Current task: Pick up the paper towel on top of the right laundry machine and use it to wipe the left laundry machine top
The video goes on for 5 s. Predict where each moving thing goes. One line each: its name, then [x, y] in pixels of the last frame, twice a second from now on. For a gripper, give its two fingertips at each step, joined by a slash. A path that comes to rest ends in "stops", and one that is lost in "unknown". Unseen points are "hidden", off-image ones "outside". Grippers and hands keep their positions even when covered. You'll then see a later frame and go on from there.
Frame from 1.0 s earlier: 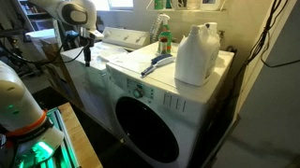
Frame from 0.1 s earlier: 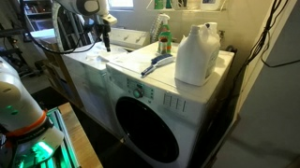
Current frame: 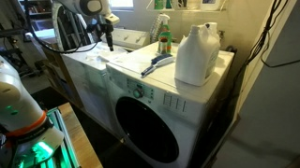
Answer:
white paper towel: [133, 59] [133, 59] [133, 59] [133, 59] [134, 59] [137, 55] [144, 46] [146, 49] [147, 53] [146, 53] [150, 52]
gripper: [113, 51]/[112, 45] [128, 54]/[129, 49] [131, 55]/[133, 50] [136, 59]/[136, 54] [138, 59]/[138, 57] [139, 54]/[139, 54] [146, 43]/[146, 43] [152, 53]/[152, 53] [151, 57]/[151, 57] [148, 57]/[148, 57] [155, 58]/[155, 58]

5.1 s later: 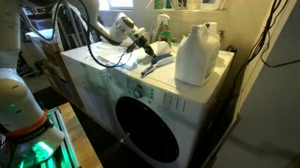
white paper towel: [151, 52] [148, 51] [145, 54] [147, 55] [145, 53] [140, 52] [138, 50] [137, 48] [136, 53] [135, 57] [134, 58]
gripper: [156, 58]/[156, 58] [152, 55]/[152, 55] [148, 58]/[148, 58] [153, 58]/[153, 58] [149, 56]/[149, 56] [144, 55]/[144, 55] [141, 48]/[141, 48] [138, 45]/[139, 45] [138, 51]/[138, 50] [137, 54]/[136, 50] [126, 43]/[125, 41]

